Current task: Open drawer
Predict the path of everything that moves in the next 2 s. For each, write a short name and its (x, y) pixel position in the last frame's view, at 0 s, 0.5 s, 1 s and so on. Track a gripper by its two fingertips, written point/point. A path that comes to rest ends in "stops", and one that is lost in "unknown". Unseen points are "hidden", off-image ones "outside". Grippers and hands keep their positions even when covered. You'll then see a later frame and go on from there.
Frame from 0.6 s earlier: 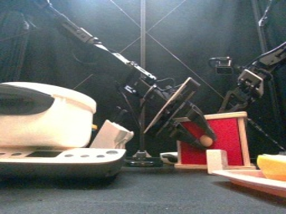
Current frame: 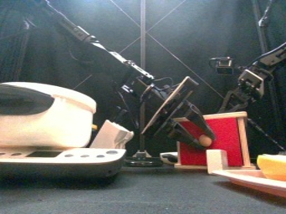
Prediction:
red-fronted wooden drawer: (211, 142) (206, 141) (203, 141) (200, 141) (198, 141)
small wooden block: (217, 161) (214, 162) (209, 163) (204, 163) (200, 164)
left gripper: (204, 149)/(214, 139) (195, 149)/(206, 139) (190, 150)/(200, 139) (184, 151)/(195, 139) (179, 151)/(190, 140)

